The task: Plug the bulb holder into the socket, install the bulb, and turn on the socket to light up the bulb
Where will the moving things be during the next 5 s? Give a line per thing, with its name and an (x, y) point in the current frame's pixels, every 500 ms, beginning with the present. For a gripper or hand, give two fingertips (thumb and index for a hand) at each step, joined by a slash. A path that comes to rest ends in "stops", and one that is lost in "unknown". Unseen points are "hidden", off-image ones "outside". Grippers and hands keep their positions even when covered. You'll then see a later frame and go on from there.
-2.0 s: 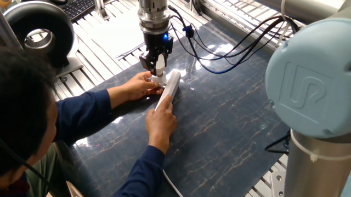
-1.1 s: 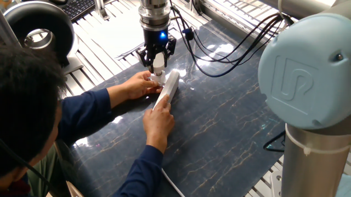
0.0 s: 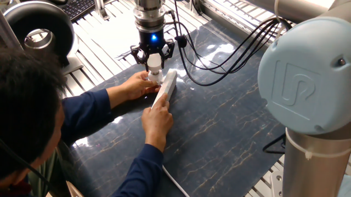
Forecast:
white light bulb: (155, 63) (148, 72) (152, 94) (152, 94) (149, 103) (141, 116) (133, 104) (128, 83) (145, 72) (146, 69) (148, 65)
white bulb holder: (156, 77) (156, 76) (156, 76) (156, 76) (155, 76) (155, 77) (155, 78) (163, 81) (167, 80) stops
white power strip: (163, 95) (165, 95) (165, 95) (165, 95) (165, 95) (165, 95) (167, 96) (174, 98) (177, 98) stops
hand on the left: (156, 83)/(149, 73) (157, 84)/(149, 73) (154, 83)/(151, 71) (151, 84)/(150, 73) (145, 95)/(149, 86) (135, 110)/(147, 103) (126, 105)/(133, 95) (126, 92)/(122, 79) (143, 85)/(139, 72) (146, 81)/(141, 69) (149, 77)/(142, 66)
hand on the right: (148, 108)/(166, 94) (148, 108)/(167, 94) (148, 108)/(167, 94) (148, 108)/(167, 94) (149, 108)/(167, 94) (150, 108)/(168, 94) (152, 109)/(171, 96) (159, 111)/(180, 98) stops
gripper: (149, 69)/(150, 69) (135, 65)/(157, 63) (134, 64)/(154, 59) (136, 65)/(154, 59) (141, 66)/(156, 58) (145, 67)/(156, 60) (148, 64)/(148, 64) (144, 60)/(144, 60) (151, 54)/(151, 54) (155, 53)/(155, 52) (153, 56)/(162, 44)

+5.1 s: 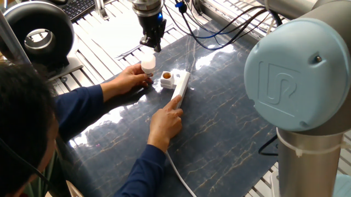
white light bulb: (148, 65) (148, 62) (147, 58) (147, 53) (147, 52) (149, 53) (151, 52) (152, 50) (153, 52) (154, 56) (155, 59)
white power strip: (177, 98) (177, 98) (177, 98) (177, 98) (177, 98) (177, 98) (177, 98) (174, 98) (171, 98) (169, 98) (167, 98)
hand on the left: (149, 76)/(142, 65) (149, 73)/(141, 63) (149, 69)/(141, 61) (147, 65)/(140, 57) (148, 63)/(142, 56) (149, 66)/(145, 58) (150, 71)/(151, 65) (155, 81)/(157, 71) (158, 86)/(157, 72) stops
hand on the right: (159, 110)/(180, 96) (159, 110)/(180, 96) (159, 110)/(180, 96) (159, 110)/(180, 96) (159, 110)/(180, 96) (159, 110)/(180, 96) (159, 110)/(180, 96) (157, 111)/(179, 96) (156, 109)/(178, 94) (157, 105)/(178, 91) (159, 101)/(178, 88)
gripper: (153, 56)/(162, 43) (145, 56)/(156, 42) (140, 58)/(153, 42) (140, 58)/(147, 50) (148, 54)/(148, 53) (149, 55)/(149, 55) (151, 54)/(151, 54) (154, 52)/(154, 52) (152, 49)/(152, 49) (152, 53)/(152, 53) (158, 61)/(158, 61)

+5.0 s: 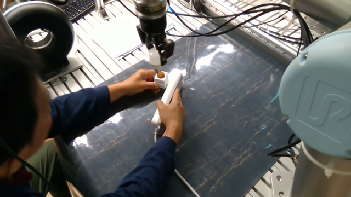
white light bulb: (155, 59) (157, 58) (159, 56) (160, 58) (160, 60) (160, 62) stops

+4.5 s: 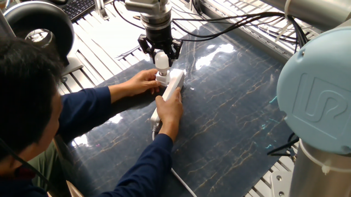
gripper: (164, 65)/(164, 65) (164, 66)/(163, 66) (164, 66)/(164, 66) (164, 66)/(164, 66) (165, 67)/(164, 67) (164, 67)/(164, 67) (165, 69)/(165, 68) (167, 69)/(166, 69) (168, 70)/(167, 70) stops

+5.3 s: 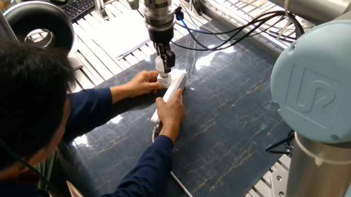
white light bulb: (163, 66) (163, 67) (164, 67) (165, 68) (166, 64) (163, 56) (157, 54) (153, 55) (151, 56) (147, 49) (151, 54)
hand on the right: (159, 98)/(180, 89) (160, 99)/(181, 90) (160, 100)/(181, 91) (160, 101)/(182, 93) (160, 100)/(182, 93) (162, 97)/(182, 88) (149, 104)/(169, 94) (121, 128)/(135, 122) (141, 131)/(164, 132) (153, 121)/(166, 119) (162, 95)/(176, 96)
gripper: (167, 73)/(167, 73) (166, 74)/(166, 74) (165, 75)/(165, 75) (165, 74)/(165, 74) (169, 69)/(169, 69) (166, 57)/(166, 56) (162, 49)/(162, 49) (155, 56)/(155, 56) (153, 58)/(153, 57) (149, 48)/(149, 48) (152, 54)/(152, 54)

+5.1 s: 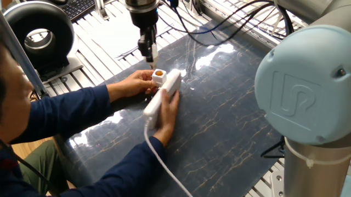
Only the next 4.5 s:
white bulb holder: (159, 77) (155, 78) (151, 78) (150, 79) (151, 78) (151, 76) (150, 74) stops
white power strip: (162, 97) (158, 98) (153, 100) (152, 100) (152, 100) (152, 98) (152, 96) (152, 93) stops
hand on the left: (155, 84)/(154, 72) (152, 84)/(151, 72) (148, 85)/(146, 73) (148, 85)/(145, 73) (149, 84)/(146, 72) (148, 83)/(146, 70) (148, 82)/(145, 69) (148, 78)/(144, 66) stops
hand on the right: (164, 90)/(178, 91) (160, 91)/(173, 92) (155, 92)/(168, 93) (153, 93)/(167, 93) (154, 92)/(168, 92) (153, 91)/(167, 91) (154, 89)/(167, 89) (154, 86)/(167, 85) stops
gripper: (152, 57)/(152, 57) (145, 63)/(145, 63) (153, 49)/(153, 49) (150, 59)/(151, 59) (150, 60)/(151, 60) (150, 55)/(150, 55) (151, 54)/(151, 54) (152, 56)/(152, 55) (149, 58)/(149, 58) (151, 61)/(151, 61)

